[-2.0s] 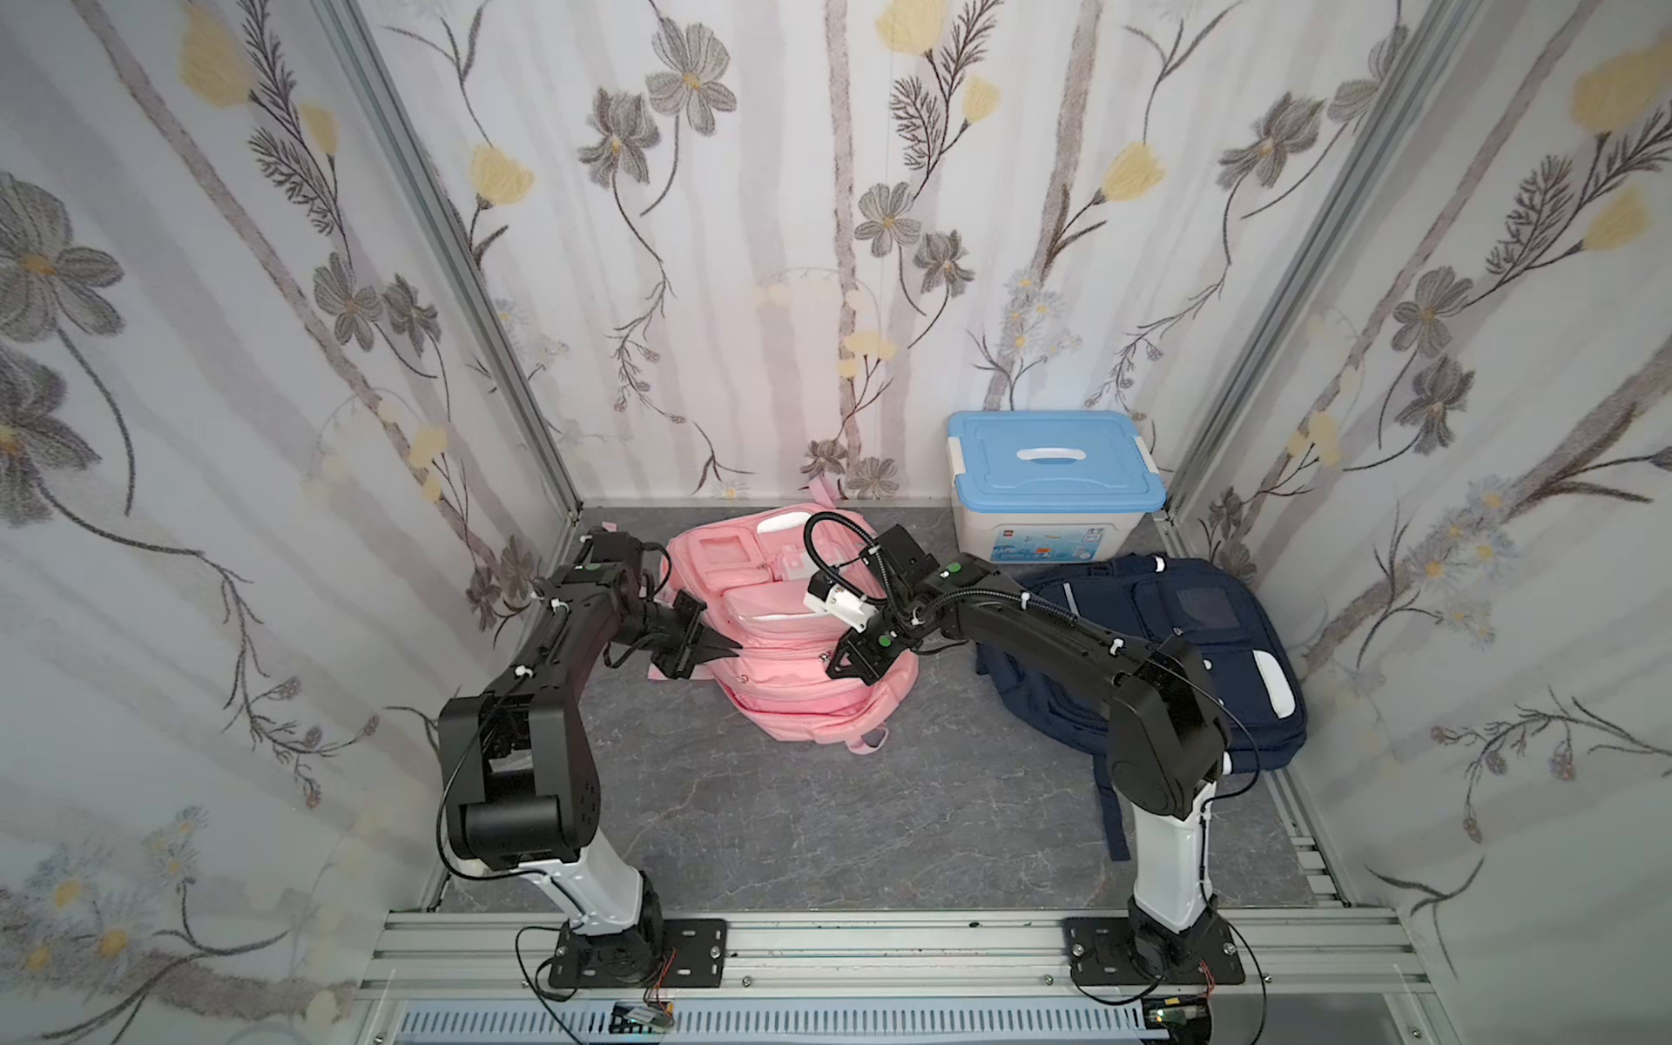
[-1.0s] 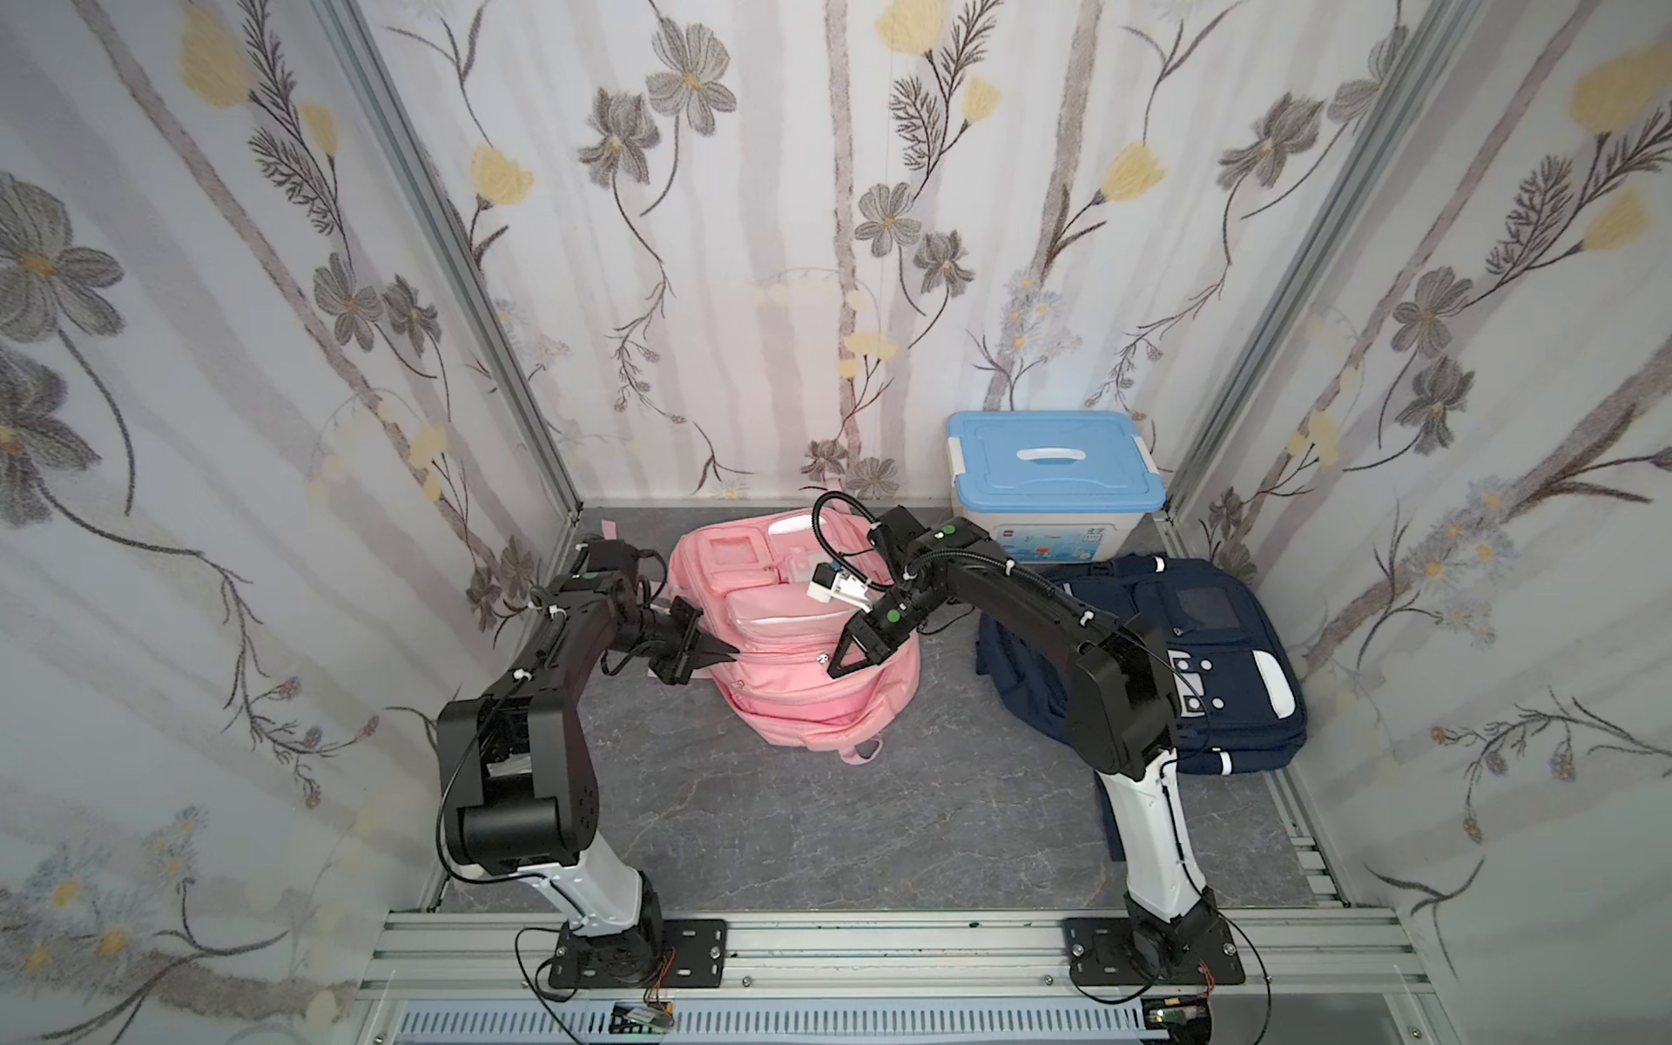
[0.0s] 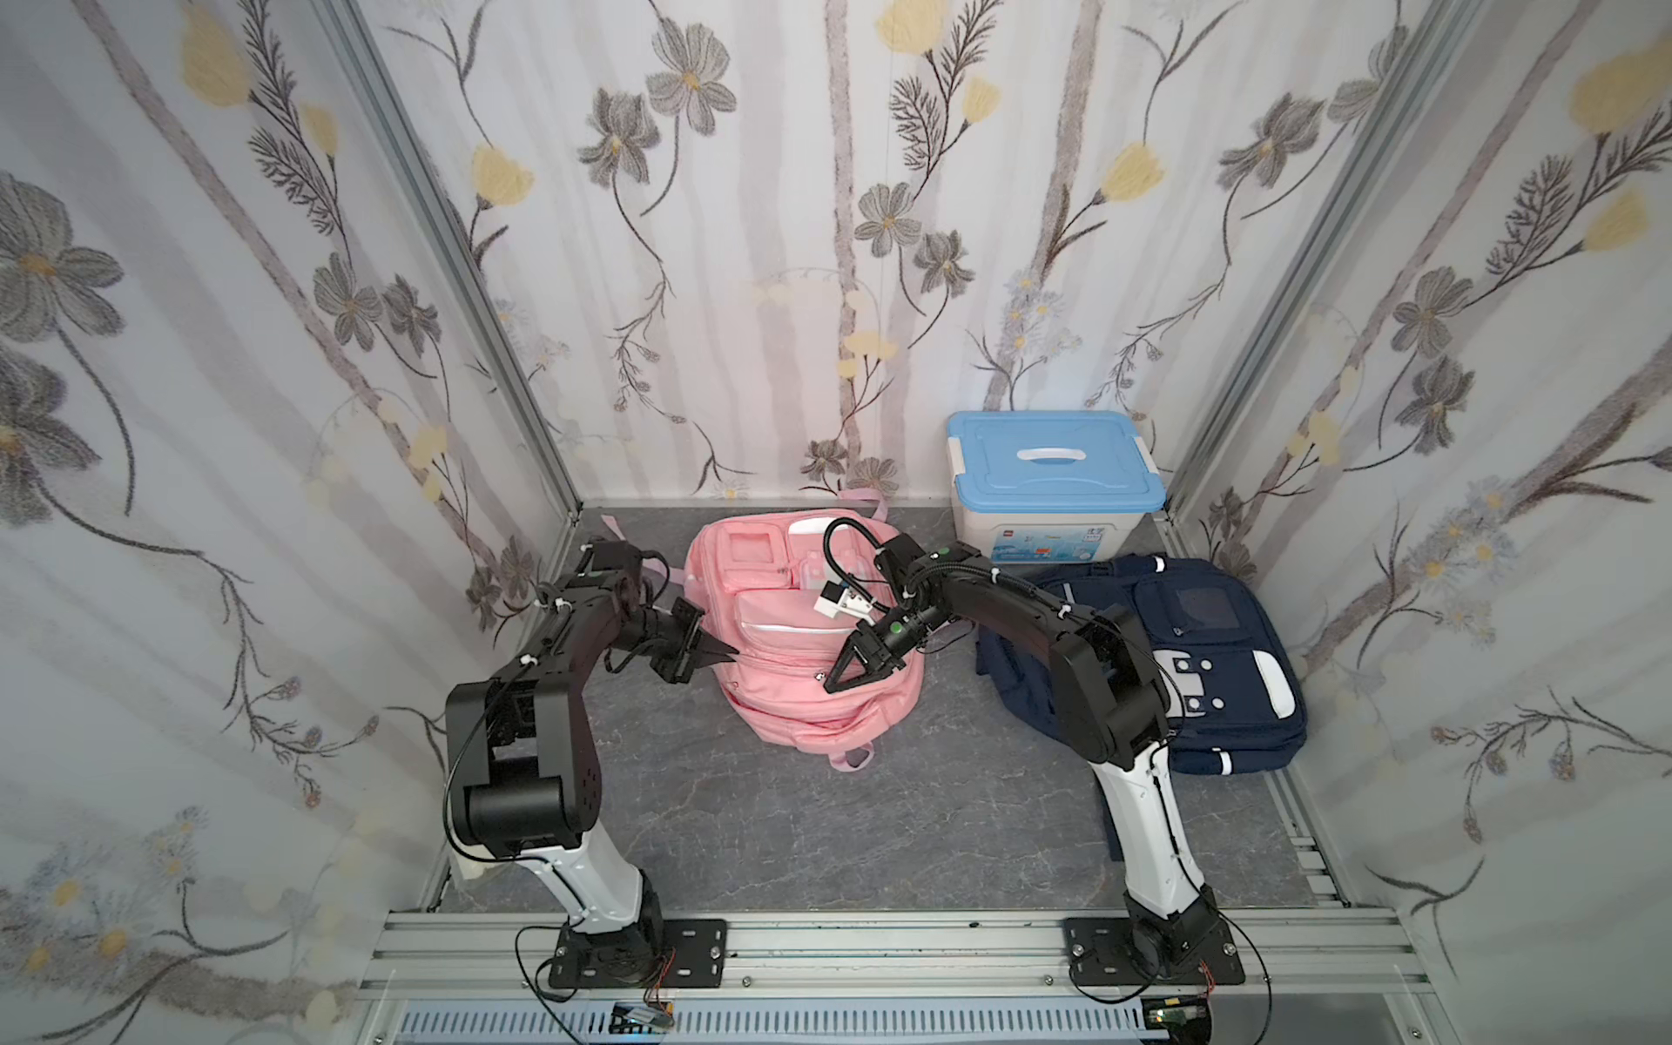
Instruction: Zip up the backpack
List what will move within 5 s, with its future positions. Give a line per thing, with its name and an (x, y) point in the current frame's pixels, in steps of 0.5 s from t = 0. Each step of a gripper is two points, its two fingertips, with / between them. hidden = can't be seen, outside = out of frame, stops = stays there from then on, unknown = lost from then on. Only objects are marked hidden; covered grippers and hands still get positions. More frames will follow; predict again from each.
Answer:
pink backpack: (805, 630) (803, 630) (803, 628) (810, 628) (812, 632) (811, 630) (811, 628) (814, 627) (818, 626) (830, 621) (841, 617)
robot's left gripper: (733, 652)/(734, 651) (733, 652)/(734, 651) (717, 645)/(718, 643) (718, 629)/(719, 627) (720, 619)/(739, 593) (818, 672)/(837, 648) (830, 693)/(845, 670) (840, 684)/(842, 680) (836, 698)/(851, 678) (857, 689)/(859, 687) (833, 670)/(835, 668)
robot's right gripper: (830, 689)/(831, 690) (841, 680)/(842, 680) (877, 671)/(878, 671) (900, 639)/(901, 639) (888, 660)/(889, 660) (878, 659)/(879, 659) (875, 667)/(877, 667) (878, 678)/(880, 677) (877, 669)/(879, 669) (899, 678)/(900, 677) (904, 664)/(905, 663)

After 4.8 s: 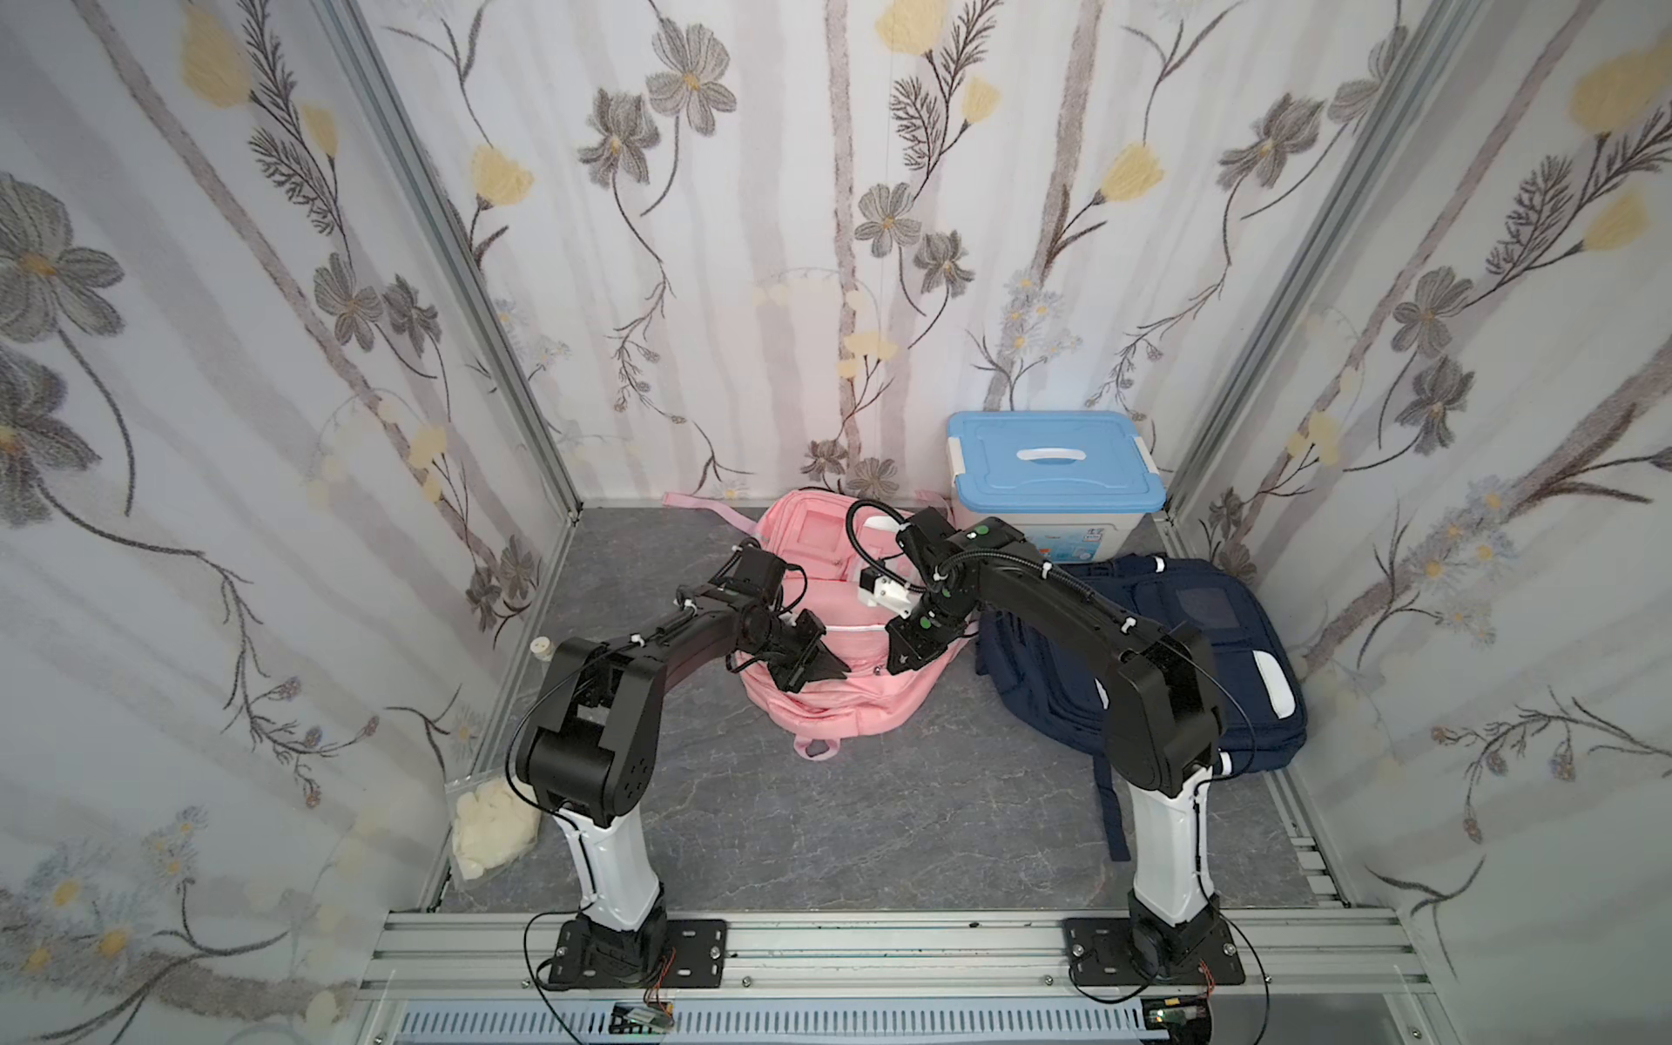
robot's left gripper: (842, 672)/(843, 671) (822, 666)/(823, 664) (812, 665)/(813, 663) (791, 676)/(811, 654) (710, 603)/(740, 579) (736, 585)/(756, 574) (765, 600)/(766, 599) (756, 675)/(756, 675) (727, 673)/(744, 662) (737, 675)/(753, 663) (760, 651)/(761, 650)
robot's right gripper: (897, 670)/(899, 669) (924, 646)/(926, 645) (950, 614)/(952, 613) (963, 590)/(1005, 580) (905, 660)/(953, 662) (891, 658)/(936, 673) (910, 639)/(927, 644) (905, 601)/(931, 605) (910, 594)/(951, 599) (841, 622)/(887, 621) (766, 737)/(806, 716)

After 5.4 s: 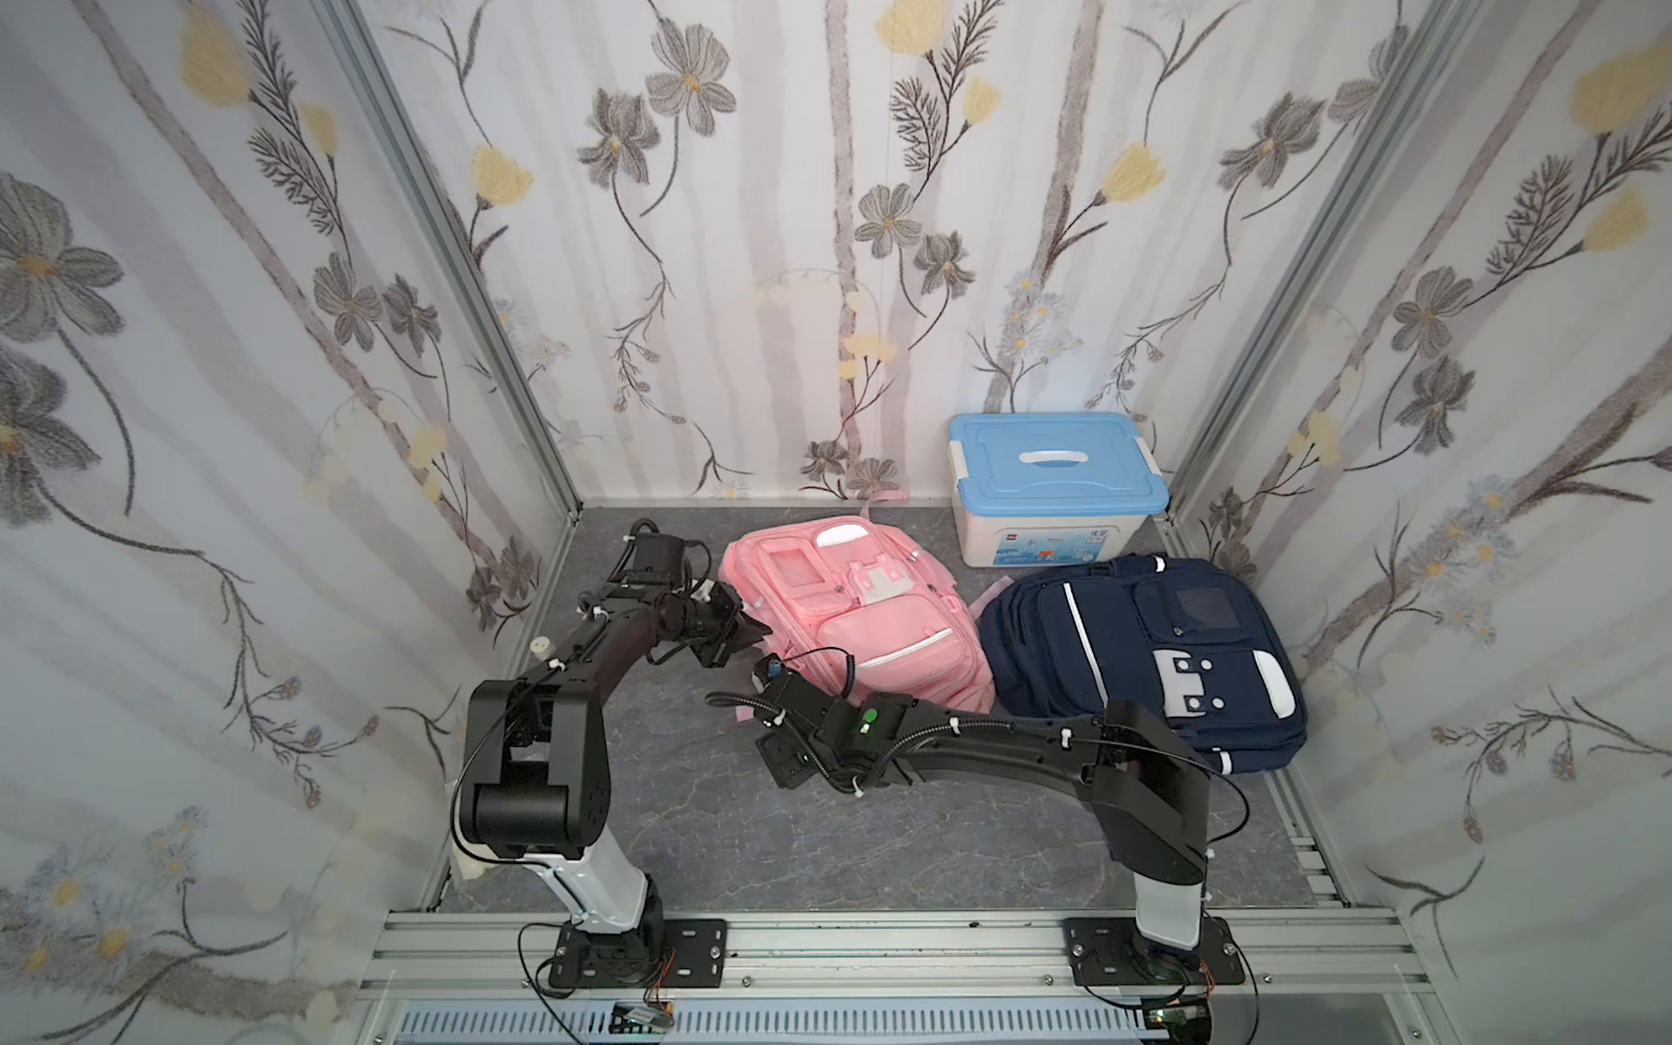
pink backpack: (857, 627) (860, 624) (862, 624) (860, 622) (858, 620) (852, 617) (841, 611) (828, 614) stops
robot's left gripper: (770, 631)/(771, 630) (775, 625)/(775, 624) (775, 627)/(776, 626) (775, 626)/(775, 625) (774, 625)/(774, 624) (763, 623)/(764, 622) (750, 613)/(750, 612) (723, 610)/(740, 586) (734, 658)/(754, 629) (752, 692)/(771, 658) (725, 714)/(741, 678)
robot's right gripper: (765, 753)/(800, 729) (770, 710)/(809, 694) (760, 683)/(802, 668) (768, 669)/(801, 657) (802, 674)/(805, 672) (818, 694)/(820, 693) (860, 732)/(862, 730) (836, 740)/(838, 738) (795, 716)/(797, 715) (803, 724)/(805, 722) (789, 701)/(791, 699)

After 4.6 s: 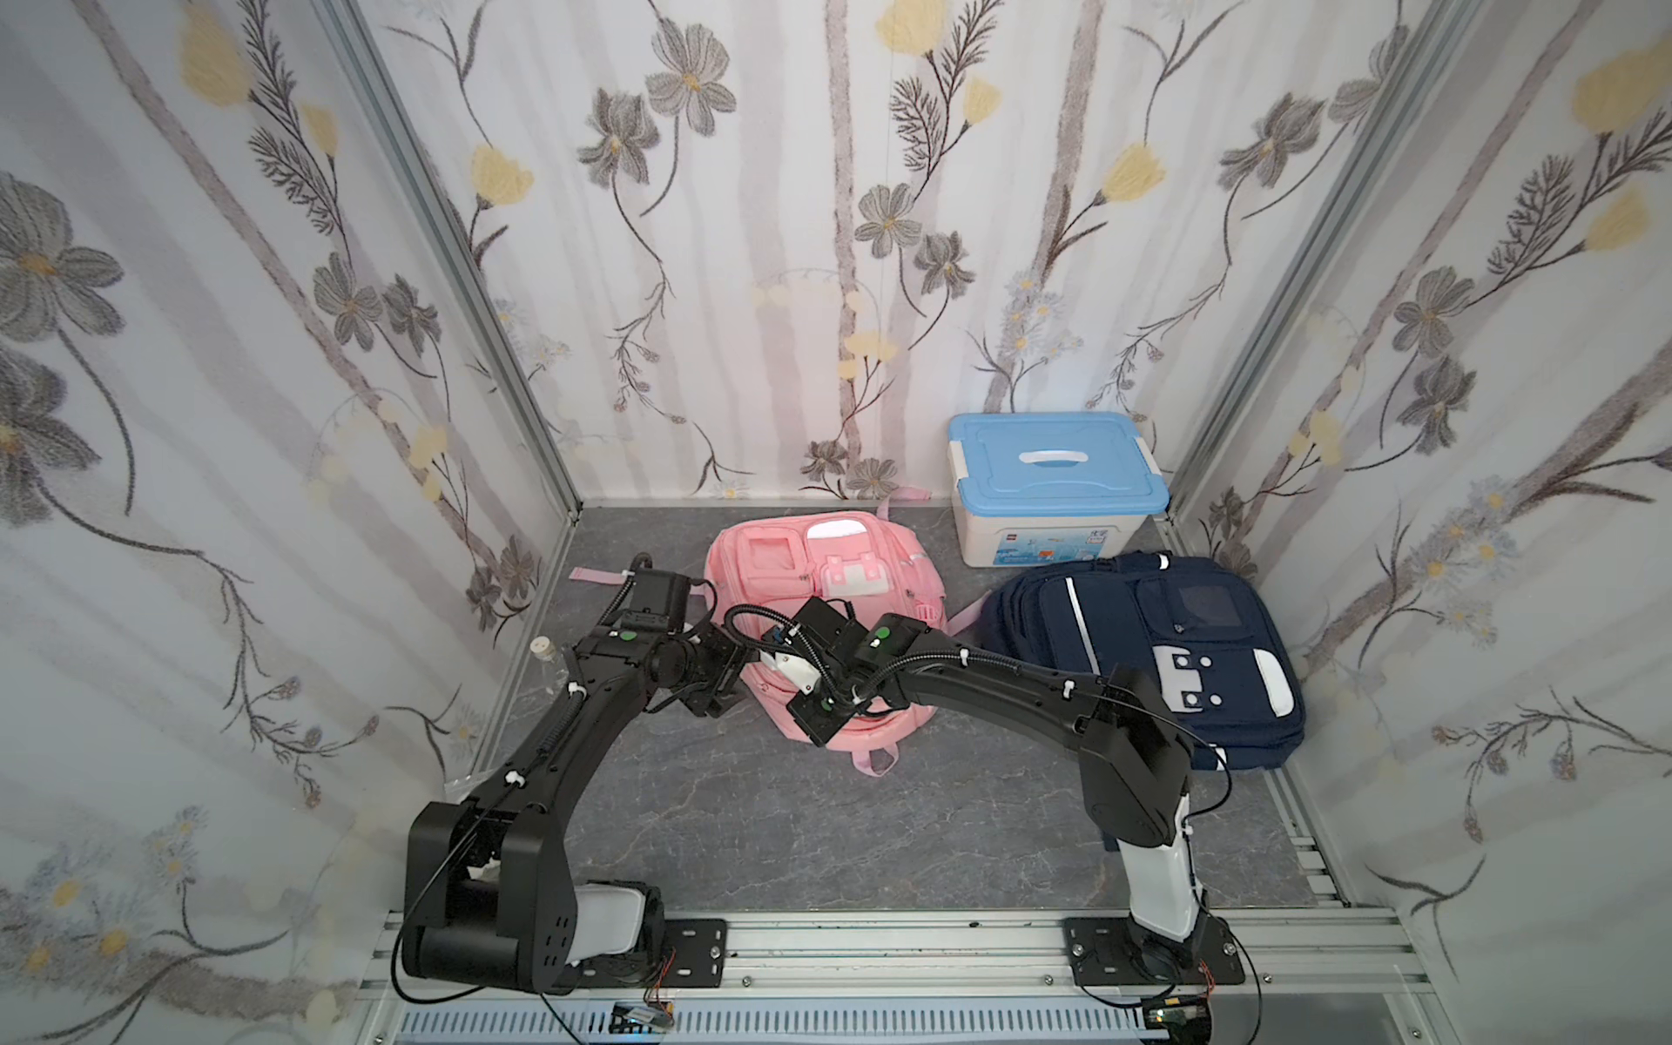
robot's left gripper: (747, 695)/(766, 661) (725, 711)/(740, 674) (740, 723)/(755, 685) (737, 718)/(751, 681) (733, 704)/(746, 667) (738, 697)/(750, 661) (731, 709)/(742, 672) (736, 689)/(743, 663) (741, 672)/(742, 668) (723, 669)/(724, 665) (718, 658)/(719, 654)
robot's right gripper: (802, 721)/(804, 719) (788, 702)/(790, 700) (777, 709)/(779, 707) (776, 714)/(777, 712) (773, 713)/(775, 711) (772, 712)/(773, 710) (770, 709)/(772, 707) (767, 713)/(768, 711) (772, 726)/(774, 724) (817, 737)/(818, 735) (850, 728)/(852, 725)

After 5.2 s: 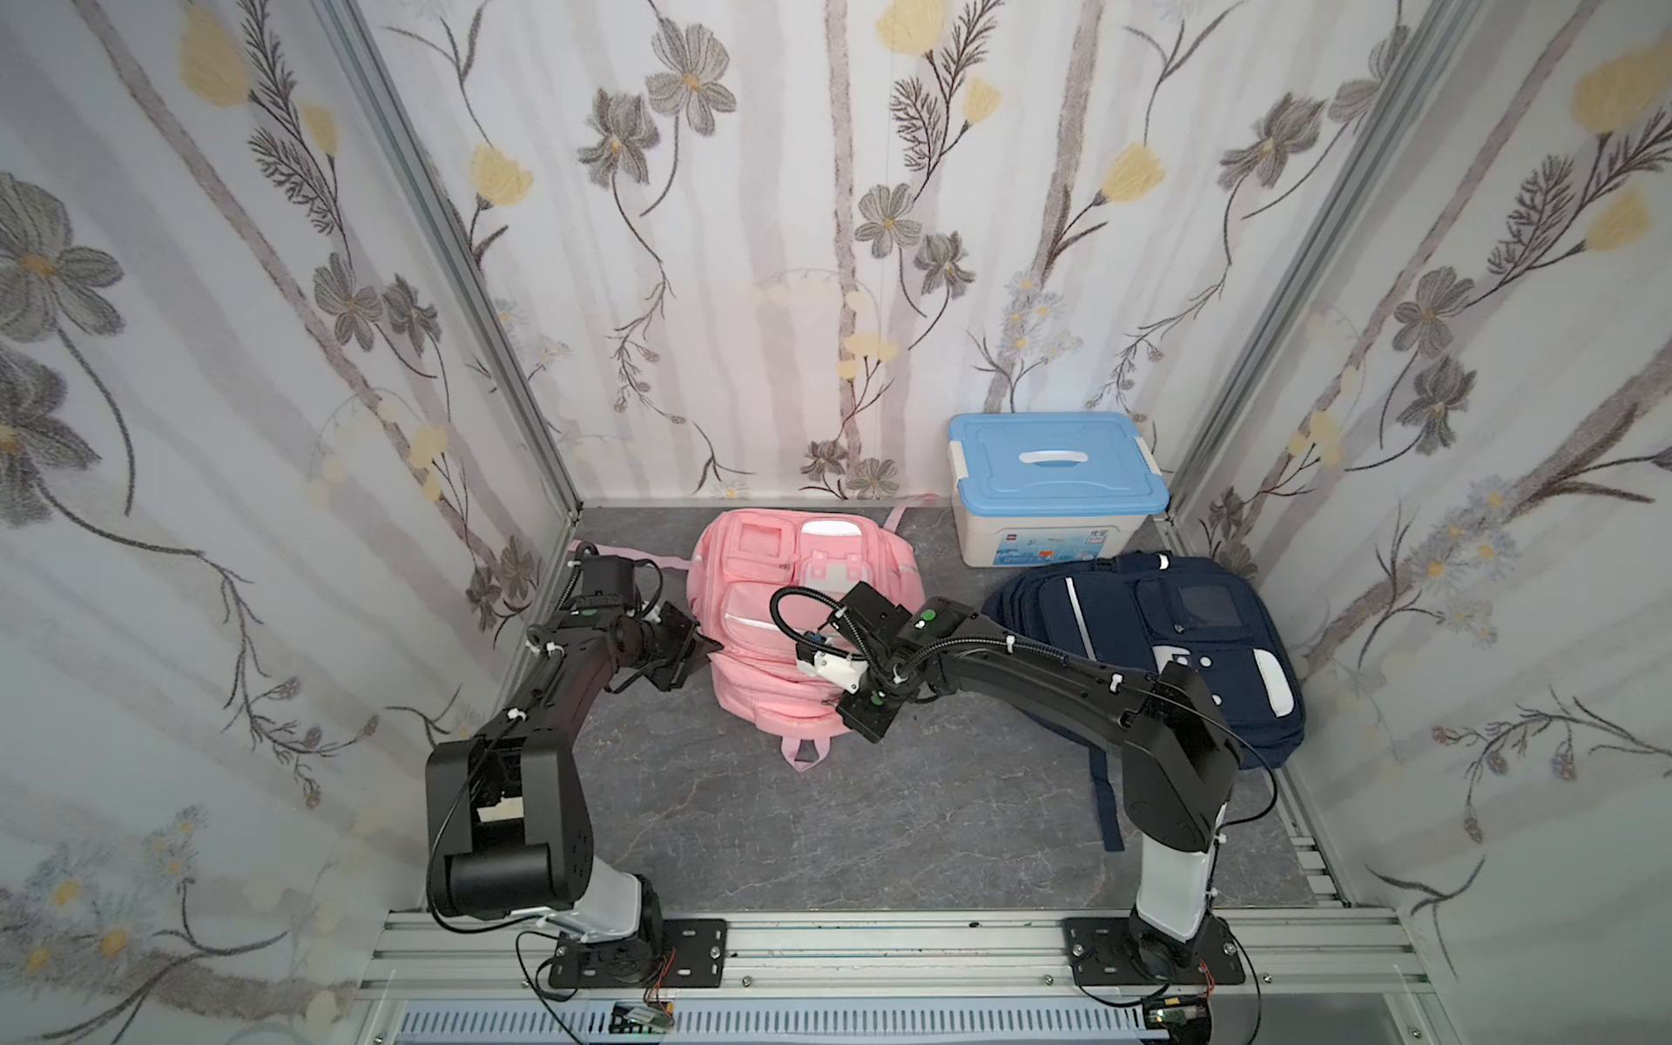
robot's left gripper: (718, 649)/(719, 645) (716, 637)/(720, 630) (687, 648)/(706, 617) (727, 715)/(743, 680) (736, 711)/(749, 682) (744, 698)/(745, 697) (730, 687)/(730, 686) stops
robot's right gripper: (849, 725)/(850, 722) (836, 715)/(838, 713) (792, 706)/(794, 704) (778, 706)/(780, 704) (774, 711)/(776, 709) (780, 718)/(782, 716) (827, 722)/(828, 720) (879, 708)/(881, 706) (899, 698)/(901, 697) (912, 686)/(913, 685) (922, 664)/(924, 663)

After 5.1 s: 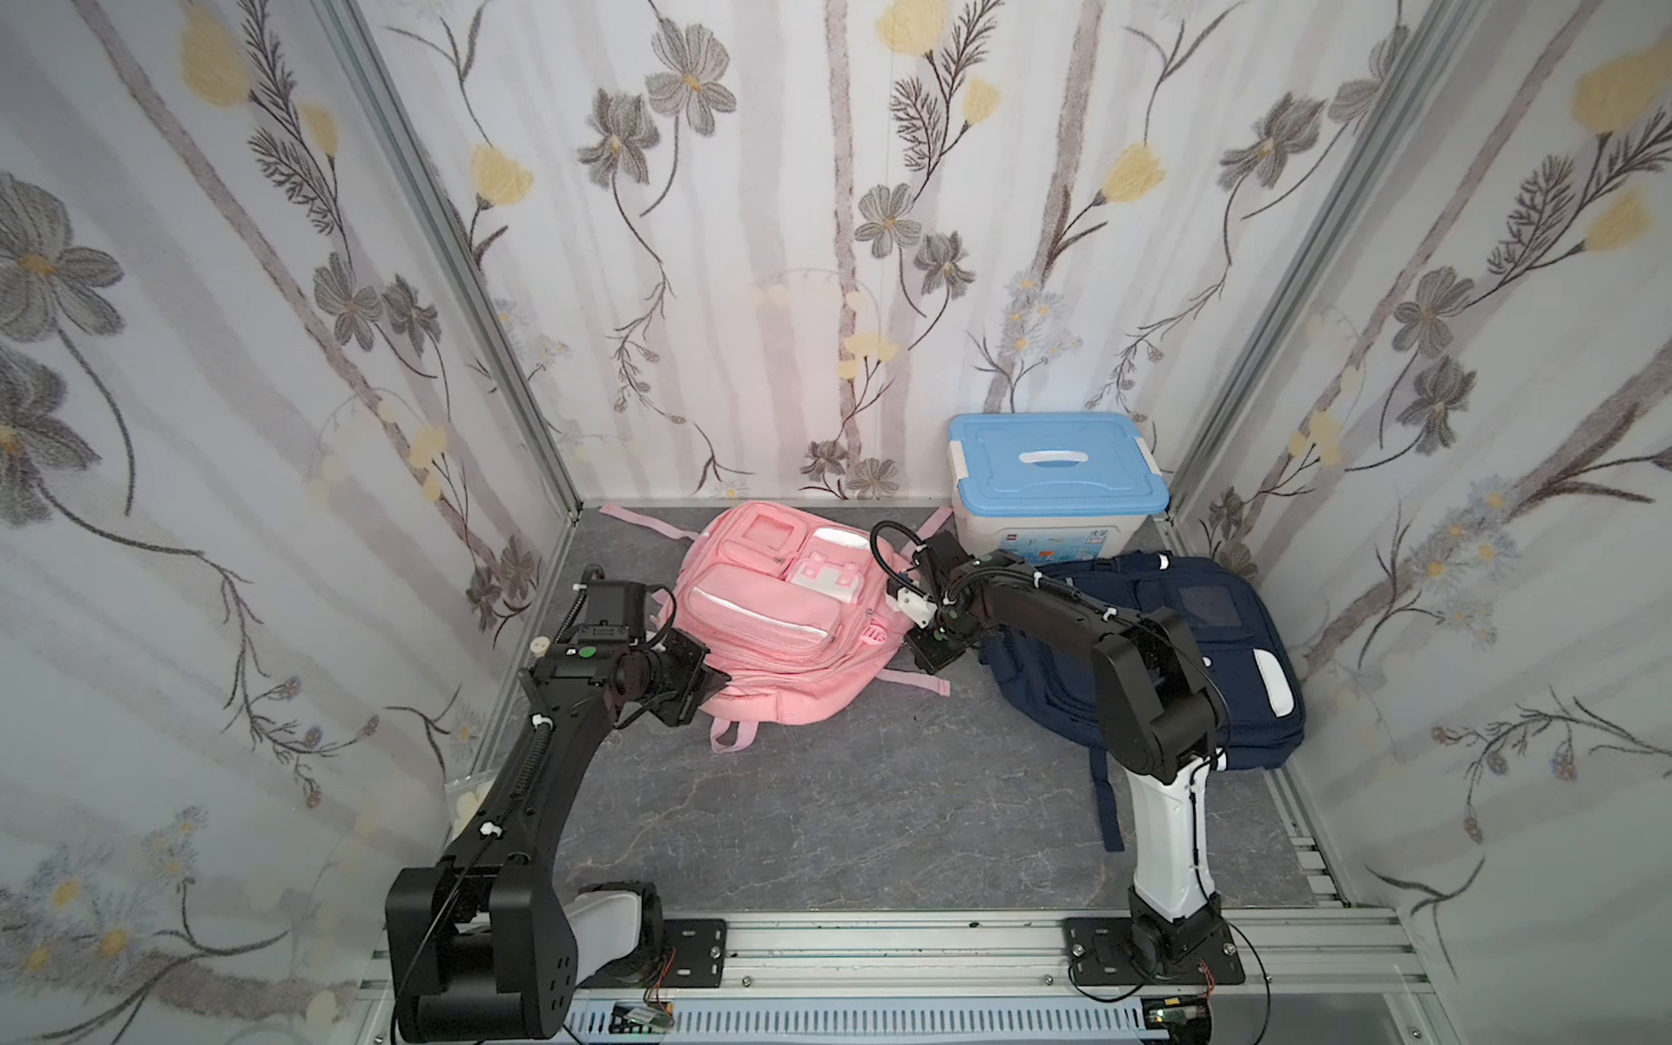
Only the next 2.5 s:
robot's left gripper: (726, 678)/(726, 677) (747, 678)/(773, 631) (670, 625)/(733, 597) (616, 655)/(683, 647) (616, 651)/(679, 638) (638, 653)/(697, 644)
robot's right gripper: (921, 664)/(923, 662) (911, 658)/(945, 638) (964, 597)/(1019, 570) (1093, 647)/(1164, 644) (1074, 651)/(1137, 656) (1058, 644)/(1120, 644)

